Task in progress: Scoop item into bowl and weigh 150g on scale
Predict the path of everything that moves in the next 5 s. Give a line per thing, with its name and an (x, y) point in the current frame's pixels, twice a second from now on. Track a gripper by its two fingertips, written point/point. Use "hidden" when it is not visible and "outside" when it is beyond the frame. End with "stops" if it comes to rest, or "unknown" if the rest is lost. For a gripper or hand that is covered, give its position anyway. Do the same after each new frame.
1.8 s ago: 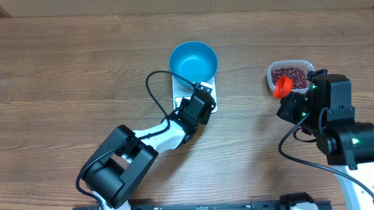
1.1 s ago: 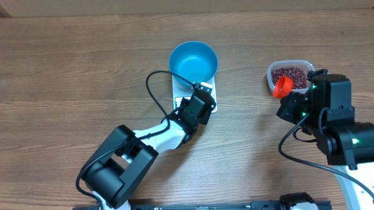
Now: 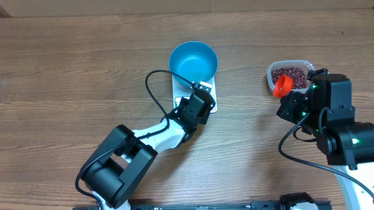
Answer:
red measuring scoop: (285, 88) (285, 87) (285, 87) (285, 87) (285, 87) (285, 87) (285, 87) (285, 87) (285, 87) (281, 85) (294, 69)
robot's left gripper: (198, 101)/(198, 101) (207, 107)/(207, 107) (177, 104)/(205, 118) (165, 104)/(195, 117) (158, 107)/(189, 120) (153, 110)/(184, 124) stops
robot's right gripper: (285, 101)/(285, 101) (286, 101)/(286, 101) (285, 100)/(285, 100) (285, 100)/(285, 100) (285, 100)/(285, 100) (285, 101)/(286, 101) (285, 101)/(285, 101) (285, 101)/(285, 101) (285, 100)/(285, 100) (282, 100)/(282, 100) (290, 77)/(290, 77)

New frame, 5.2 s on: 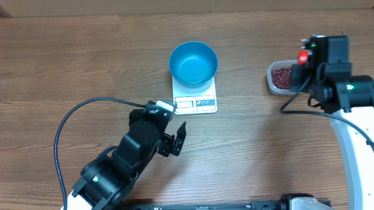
red measuring scoop: (304, 59) (317, 66) (308, 68) (304, 73) hidden hidden (293, 79) (294, 80) (295, 81) (294, 81) (297, 82)
robot's right gripper: (305, 75)/(305, 75) (314, 79)/(314, 79) (308, 77)/(308, 77) (305, 80)/(305, 80) (300, 85)/(300, 85) (294, 85)/(294, 85) (292, 86)/(292, 86) (300, 88)/(300, 88) (295, 92)/(295, 92) (292, 92)/(292, 92) (301, 95)/(301, 95)

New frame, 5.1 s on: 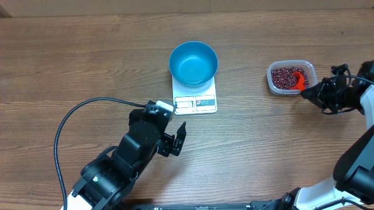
red measuring scoop: (298, 82) (297, 82) (297, 81) (297, 80) (300, 78) (305, 72) (304, 67) (300, 62) (279, 61) (259, 59) (238, 58)
robot's right gripper: (302, 95)/(302, 95) (301, 95)/(301, 95) (304, 94)/(304, 94) (303, 92)/(303, 92) (311, 90)/(311, 90) (314, 86)/(314, 86) (314, 81)/(314, 81) (309, 79)/(309, 79) (289, 76)/(289, 77) (275, 74)/(275, 74) (260, 69)/(260, 69)

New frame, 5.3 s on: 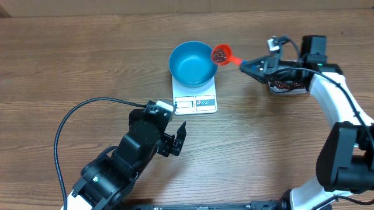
red measuring scoop: (226, 57) (214, 55) (203, 54) (202, 53) (201, 53) (200, 52) (199, 51) (214, 48) (250, 45) (283, 46) (300, 59)
robot's right gripper: (240, 68)/(240, 68) (220, 69)/(220, 69) (216, 66)/(216, 66) (218, 65)/(218, 65) (219, 65)/(219, 65) (219, 63)/(219, 63) (219, 62)/(219, 62) (219, 57)/(219, 57) (243, 48)/(243, 48) (287, 70)/(287, 70) (297, 85)/(297, 85)

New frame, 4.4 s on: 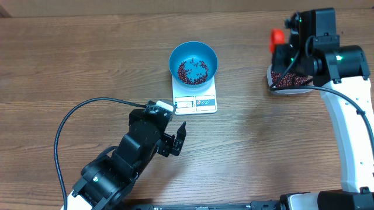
red measuring scoop: (279, 43) (300, 59) hidden hidden hidden hidden hidden hidden hidden hidden hidden
robot's right gripper: (282, 62)/(282, 62) (299, 81)/(299, 81) (289, 93)/(289, 93) (288, 90)/(290, 90) (287, 84)/(292, 85) (289, 81)/(292, 81) (288, 81)/(292, 81) (290, 78)/(292, 79) (292, 77)/(292, 77) (298, 77)/(298, 77) (308, 80)/(308, 80)

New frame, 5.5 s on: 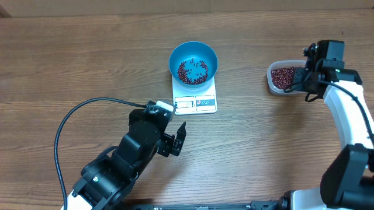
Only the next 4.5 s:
robot's right gripper: (299, 82)/(299, 82) (294, 83)/(294, 83) (299, 83)/(299, 83) (298, 82)/(298, 82) (303, 84)/(303, 84) (299, 84)/(299, 84) (308, 90)/(308, 90) (307, 88)/(307, 88) (315, 87)/(315, 87) (319, 84)/(319, 84)

